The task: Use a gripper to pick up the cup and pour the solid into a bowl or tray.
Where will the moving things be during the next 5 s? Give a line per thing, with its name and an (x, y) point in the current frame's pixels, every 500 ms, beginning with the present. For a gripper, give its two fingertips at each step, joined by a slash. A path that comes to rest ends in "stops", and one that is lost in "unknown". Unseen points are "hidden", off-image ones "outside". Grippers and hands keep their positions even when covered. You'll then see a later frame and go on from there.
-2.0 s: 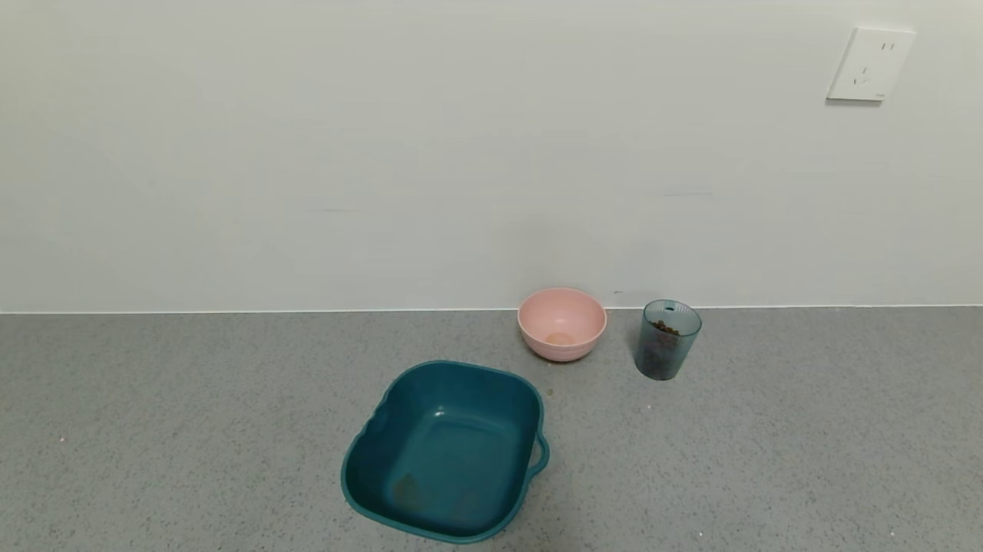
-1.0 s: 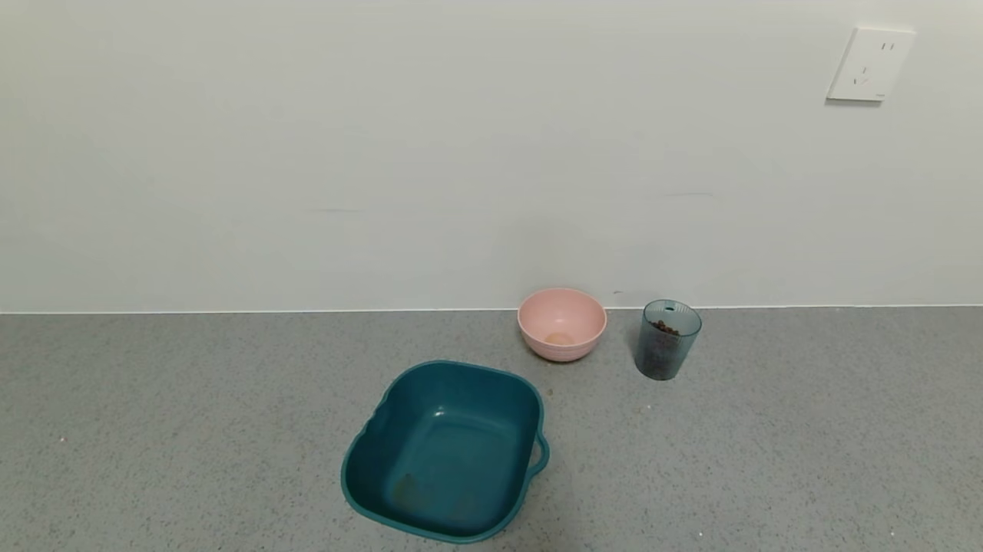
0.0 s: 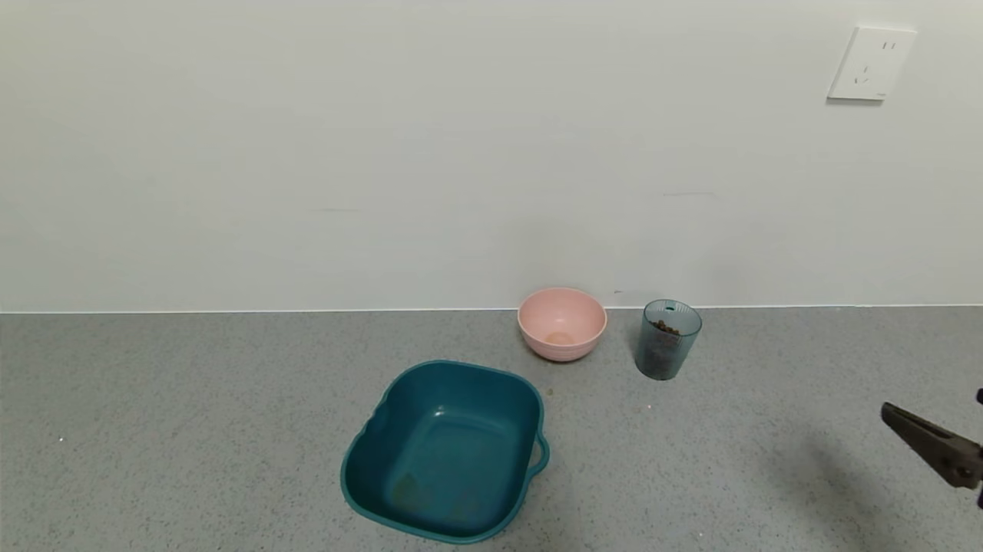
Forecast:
translucent blue cup: (667, 339) (667, 339) (667, 339) (667, 339) (666, 338) (665, 336) (665, 336) (666, 334) (668, 333) (673, 320) (682, 288)
brown coffee beans: (662, 347) (662, 347) (662, 347) (662, 347) (661, 345) (661, 344) (660, 343) (662, 342) (663, 341) (668, 329) (677, 301)
robot's right gripper: (887, 411)/(981, 396) (779, 424)/(854, 409) (712, 400)/(775, 384) (675, 385)/(731, 372) (651, 357)/(705, 346) (640, 343)/(691, 333) (634, 337)/(685, 328) (638, 333)/(680, 326) (638, 334)/(680, 327) (644, 324)/(687, 316) (649, 291)/(695, 278)

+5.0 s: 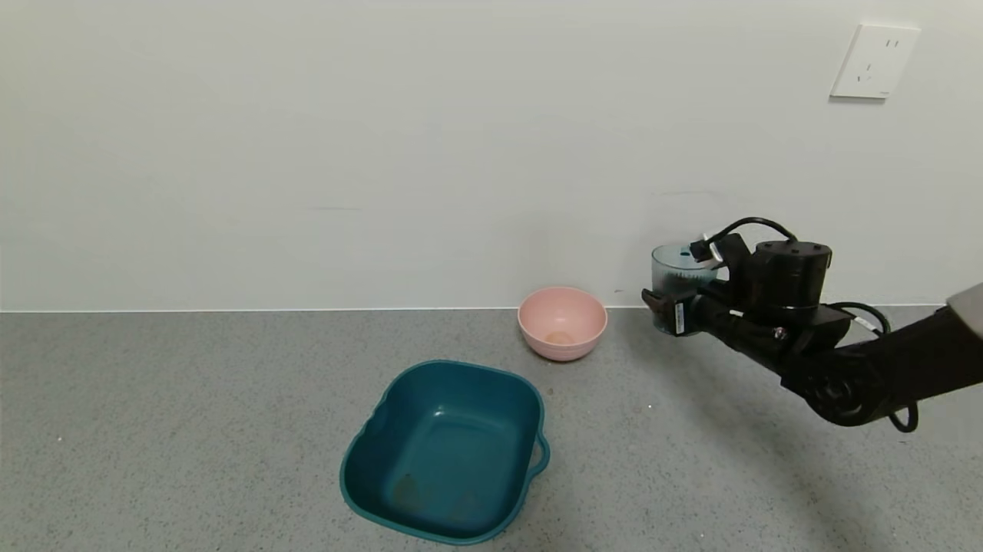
translucent blue cup: (682, 288) (682, 258) (660, 267) (644, 271) (628, 276) (615, 278) (608, 279) (607, 278) (600, 282) (592, 285) (588, 286)
brown coffee beans: (677, 301) (681, 272) (665, 279) (650, 282) (634, 285) (620, 287) (611, 288) (609, 289) (596, 296) (579, 308) (572, 316)
robot's right gripper: (649, 291)/(695, 278) (650, 265)/(696, 243) (637, 278)/(677, 248) (623, 287)/(658, 250) (619, 294)/(649, 255) (620, 298)/(644, 257) (620, 299)/(636, 256) (629, 297)/(637, 253) (618, 299)/(623, 255) stops

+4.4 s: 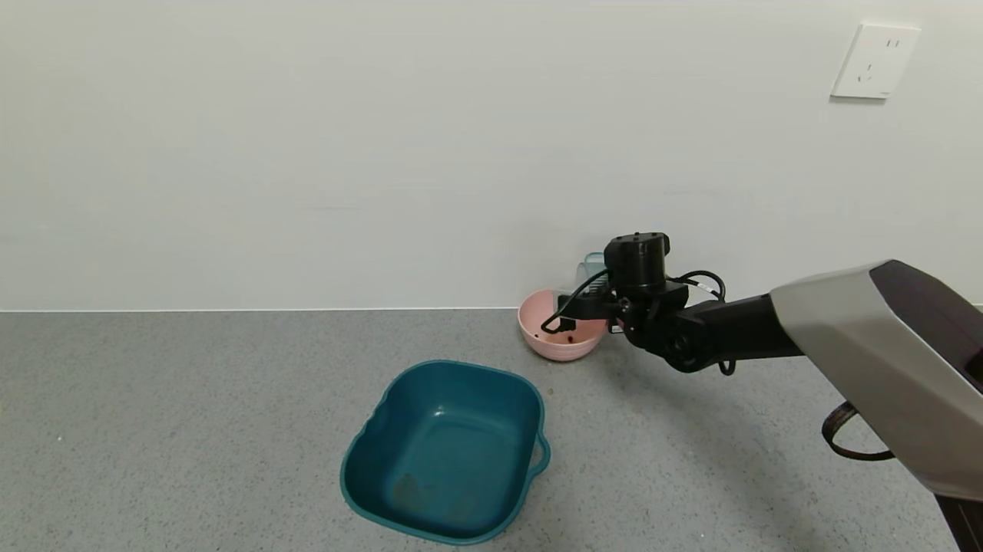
translucent blue cup: (593, 285) (589, 286) (585, 286) (582, 287) (580, 287) (581, 286) (582, 285) (582, 288) (588, 288) (607, 286) (640, 281)
brown coffee beans: (581, 307) (573, 314) (566, 322) (561, 328) stops
robot's right gripper: (616, 302)/(616, 258) (619, 298)/(616, 255) (617, 296)/(611, 253) (616, 296)/(606, 254) (614, 296)/(604, 254) (615, 295)/(604, 253) (616, 296)/(605, 253) (613, 300)/(601, 257) (616, 304)/(606, 261) (625, 292)/(623, 247) (641, 274)/(661, 226)

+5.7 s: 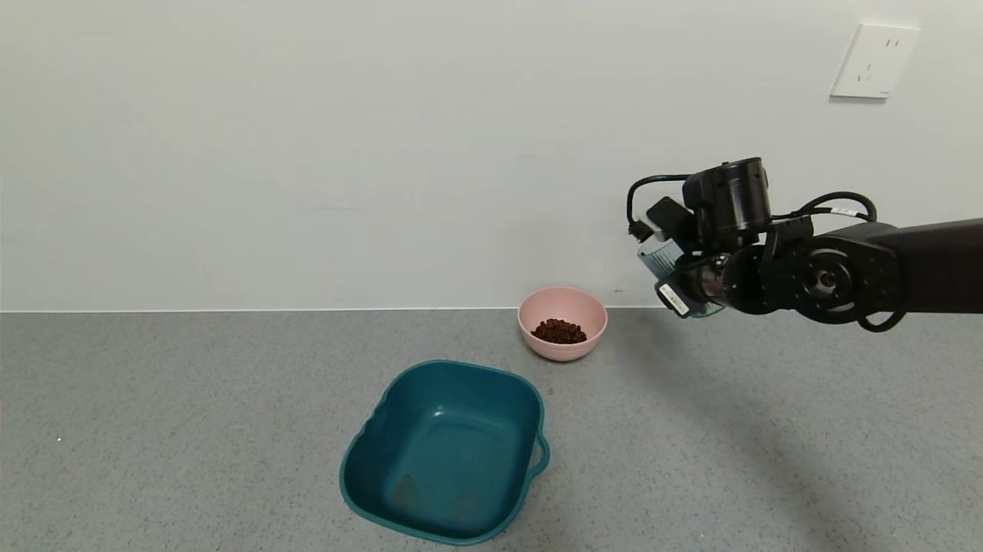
translucent blue cup: (685, 274) (703, 281) (717, 285) (729, 287) (728, 310) (727, 328) (726, 337) stops
robot's right gripper: (666, 284)/(712, 249) (673, 292)/(728, 276) (681, 284)/(738, 277) (695, 283)/(750, 283) (701, 305)/(752, 308) (702, 322)/(751, 325) (699, 331)/(749, 334) (697, 333)/(754, 337) (700, 344)/(759, 342) (726, 344)/(794, 338) (826, 359)/(916, 348)

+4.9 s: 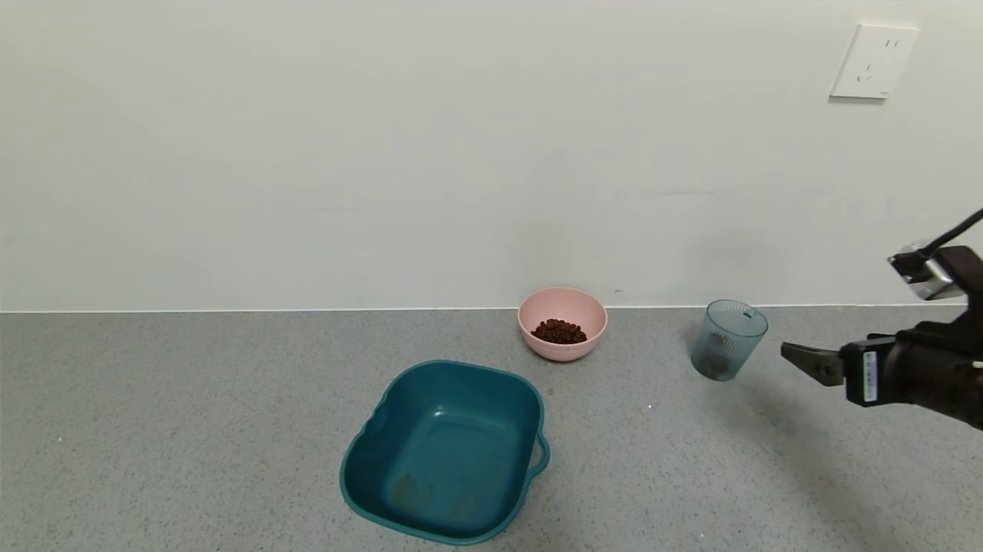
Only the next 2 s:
robot's right gripper: (788, 349)/(870, 340) outside outside outside (924, 495)/outside

